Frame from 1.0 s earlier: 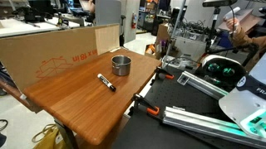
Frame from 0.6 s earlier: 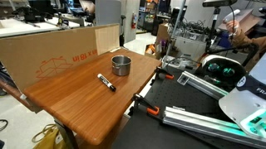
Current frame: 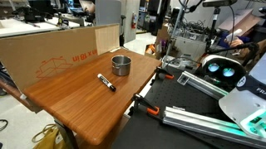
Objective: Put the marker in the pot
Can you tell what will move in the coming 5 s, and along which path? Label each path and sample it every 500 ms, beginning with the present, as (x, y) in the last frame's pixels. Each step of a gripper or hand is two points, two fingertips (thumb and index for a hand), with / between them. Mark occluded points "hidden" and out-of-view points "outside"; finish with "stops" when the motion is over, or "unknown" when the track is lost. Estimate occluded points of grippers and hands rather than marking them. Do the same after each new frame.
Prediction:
black and white marker: (106, 82) (106, 82) (106, 82) (106, 82) (106, 83) (102, 84) (98, 84) (99, 69) (130, 43) (138, 34) (134, 43)
operator's hand: (237, 38)/(230, 42) (240, 51)/(232, 53) (243, 54)/(235, 57) (241, 57)/(234, 59) (240, 58)/(232, 60) (237, 55)/(230, 57) (235, 51)/(227, 53) (233, 37)/(226, 40) (227, 37)/(219, 40) (220, 46)/(214, 49) (220, 54)/(214, 56)
gripper: (158, 29)/(153, 31) (144, 57)/(133, 64) (128, 71)/(116, 80) (121, 82)/(108, 92) (113, 84)/(101, 93) (106, 87)/(102, 90) (104, 87)/(100, 90) (105, 74)/(101, 75) (137, 48)/(134, 47) (148, 37)/(144, 35) (141, 47)/(137, 45)

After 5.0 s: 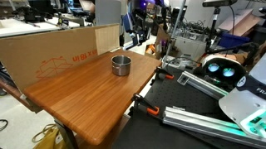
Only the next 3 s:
black and white marker: (134, 43) (129, 50) (124, 58) (121, 64) stops
operator's hand: (220, 54)/(214, 56) outside outside outside outside (222, 43)/(214, 46) outside
gripper: (141, 47)/(137, 45) (133, 55)/(129, 54) (127, 61)/(123, 60) (126, 62)/(117, 61) (128, 60)/(111, 57) (124, 45)/(107, 39) (127, 37)/(110, 29)

